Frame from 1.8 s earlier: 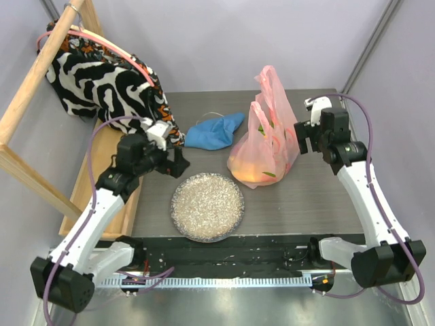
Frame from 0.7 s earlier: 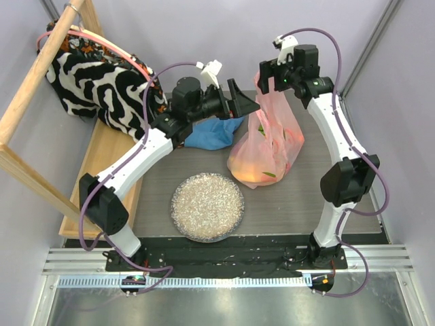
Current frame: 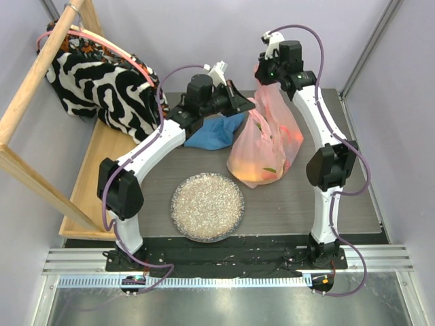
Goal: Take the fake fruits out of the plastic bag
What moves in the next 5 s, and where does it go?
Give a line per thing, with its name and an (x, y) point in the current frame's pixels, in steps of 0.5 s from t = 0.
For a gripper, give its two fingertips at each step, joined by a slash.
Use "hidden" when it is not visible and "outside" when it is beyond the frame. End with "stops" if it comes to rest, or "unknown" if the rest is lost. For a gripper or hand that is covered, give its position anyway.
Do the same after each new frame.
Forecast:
pink plastic bag: (266, 139) (277, 97) (278, 117) (271, 125) (262, 131) (257, 134) (254, 137) (254, 136) (252, 136) (258, 127) (257, 126)
bunch of yellow bananas: hidden hidden (256, 132) hidden (251, 137) (244, 144) (246, 145) (246, 145) (246, 145) (252, 127) (269, 127)
blue cloth cap: (213, 132) (210, 117) (210, 118) (209, 119) (210, 116) (210, 112) (210, 111) (210, 111) (210, 111) (208, 115) (207, 114)
green-orange mango: hidden hidden (289, 135) (290, 133) (283, 133) hidden hidden hidden (282, 141) (284, 135) (284, 142)
orange fruit: hidden hidden hidden hidden (288, 124) hidden hidden hidden hidden (290, 128) (291, 137)
red dragon fruit: hidden hidden hidden (249, 125) (244, 128) hidden (249, 133) (248, 133) (249, 134) hidden hidden
robot's left gripper: (253, 104)/(253, 104) (234, 64)/(235, 64) (232, 128)/(232, 128) (236, 120)/(236, 120) (228, 128)/(228, 128) (212, 151)/(212, 151) (213, 149)/(213, 149) (214, 146)/(215, 146) (215, 144)/(215, 144) (225, 116)/(226, 116) (230, 96)/(230, 96)
robot's right gripper: (257, 75)/(258, 74) (339, 46)/(339, 46) (319, 141)/(334, 137) (283, 112)/(289, 107) (267, 122)/(270, 121) (260, 165)/(263, 163) (255, 134)/(263, 130) (253, 135)/(267, 135) (262, 139)/(265, 139) (268, 113)/(272, 113) (289, 101)/(294, 101)

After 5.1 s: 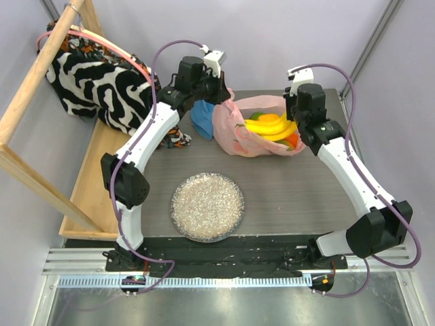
pink plastic bag: (257, 126) (264, 114) (268, 119) (270, 125) stops
bunch of yellow bananas: (271, 128) (283, 98) (286, 105) (280, 123) (240, 175) (229, 194) (232, 191) (223, 188) (214, 182) (207, 180) (205, 181)
robot's left gripper: (229, 95)/(229, 95) (235, 67)/(235, 68) (231, 86)/(241, 92) (184, 80)/(205, 90) (145, 106)/(167, 111) (128, 117)/(152, 123) (131, 118)/(153, 122) (127, 118)/(149, 121) (127, 119)/(148, 120) (125, 119)/(145, 119) (124, 113)/(144, 113)
robot's right gripper: (290, 104)/(295, 103) (305, 73)/(310, 72) (312, 79)/(317, 78) (309, 95)/(314, 93) (216, 155)/(217, 151) (205, 173)/(204, 169) (208, 192)/(205, 189) (193, 190)/(190, 187) (184, 193)/(180, 191) (186, 197)/(181, 195) (193, 202)/(177, 196)

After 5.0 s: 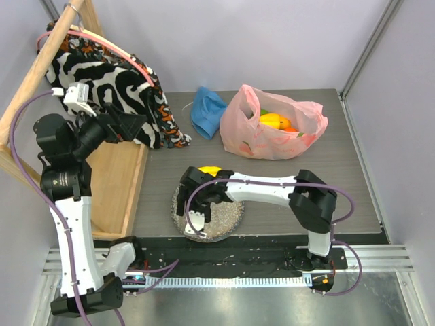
pink plastic bag: (271, 125) (271, 125) (271, 125) (271, 126) (271, 126) (271, 126) (270, 126) (269, 126) (269, 126) (269, 127) (265, 133)
robot's left gripper: (124, 115)/(144, 115) (150, 86)/(169, 91) (238, 111)/(252, 124) (253, 106)/(265, 112) (244, 111)/(263, 118) (256, 114)/(257, 114) (218, 117)/(229, 124) (180, 39)/(211, 36) outside (168, 33)/(199, 23) (182, 92)/(209, 97)
robot's right gripper: (194, 203)/(178, 199) (222, 144)/(225, 122) (286, 85)/(302, 81) (276, 107)/(289, 105) (269, 118)/(280, 116) (268, 127)/(278, 126) (264, 115)/(274, 114) (252, 122)/(262, 120) (247, 130)/(257, 128) (244, 121)/(253, 119) (220, 172)/(228, 163)

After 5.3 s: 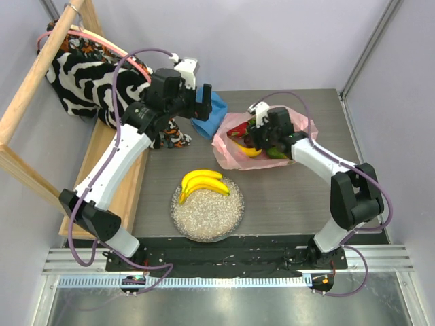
pink plastic bag: (263, 138) (264, 139) (265, 137) (264, 137) (265, 135) (269, 131) stops
single yellow banana: (248, 149) (249, 149) (250, 150) (248, 151) (247, 148) (253, 141) (279, 140) (281, 165) (230, 211) (207, 196) (205, 206)
dark purple grapes: (254, 141) (255, 141) (255, 141) (256, 141) (259, 141) (263, 140) stops
robot's left gripper: (186, 102)/(212, 109) (194, 114)/(217, 121) (192, 113)/(216, 120) (192, 112)/(215, 119) (191, 112)/(215, 118) (189, 106)/(213, 114) (185, 102)/(210, 112) (176, 87)/(202, 99) (166, 94)/(192, 106) (154, 100)/(180, 110) (150, 104)/(175, 112)
robot's right gripper: (251, 143)/(262, 136) (262, 142)/(271, 137) (257, 140)/(265, 140) (257, 148)/(264, 149) (256, 149)/(256, 149) (269, 125)/(270, 125) (313, 119)/(314, 119) (303, 146)/(303, 146) (234, 186)/(235, 185) (221, 175)/(222, 175) (210, 179)/(222, 174)

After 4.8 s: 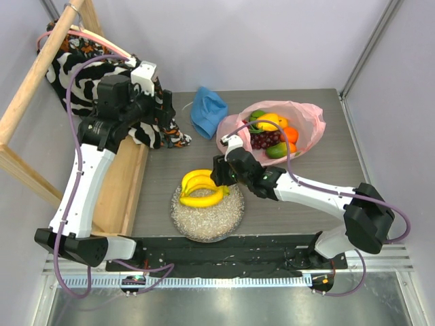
single yellow banana: (204, 199) (206, 218) (206, 219) (204, 216) (197, 208) (195, 204) stops
robot's left gripper: (149, 103)/(175, 112) (152, 104)/(177, 112) (148, 103)/(173, 111) (143, 105)/(169, 111) (146, 106)/(171, 112) (150, 106)/(174, 111) (157, 105)/(179, 110) (190, 111)/(208, 125) (188, 116)/(207, 130) (181, 116)/(200, 131) (181, 117)/(200, 131)
robot's right gripper: (212, 176)/(223, 172) (211, 192)/(217, 183) (209, 220)/(208, 205) (207, 213)/(205, 204) (195, 205)/(191, 197) (198, 203)/(190, 191) (202, 187)/(198, 170) (260, 120)/(265, 112) (253, 123)/(271, 118) (257, 120)/(276, 118) (262, 118)/(280, 122)

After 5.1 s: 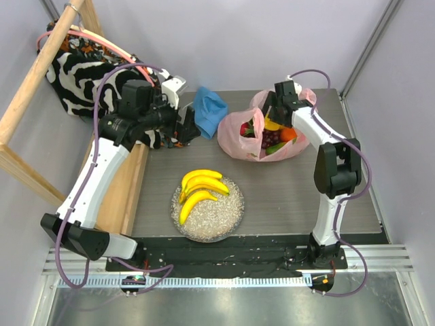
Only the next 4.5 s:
yellow bell pepper: (272, 122) (262, 122) (266, 112) (273, 112) (266, 131) (235, 181) (235, 201) (230, 202) stops
robot's left gripper: (181, 119)/(200, 132) (182, 120)/(201, 132) (182, 119)/(201, 132) (181, 116)/(200, 129) (179, 105)/(199, 119) (168, 103)/(189, 118) (160, 109)/(182, 123) (162, 109)/(183, 123) (164, 110)/(185, 125) (172, 107)/(191, 119)
robot's right gripper: (263, 117)/(280, 124) (260, 116)/(276, 126) (260, 118)/(270, 124) (274, 105)/(287, 111) (260, 141)/(270, 125) (241, 196)/(231, 182) (239, 205)/(229, 192) (235, 206)/(222, 186) (250, 172)/(248, 145) (266, 143)/(269, 138)

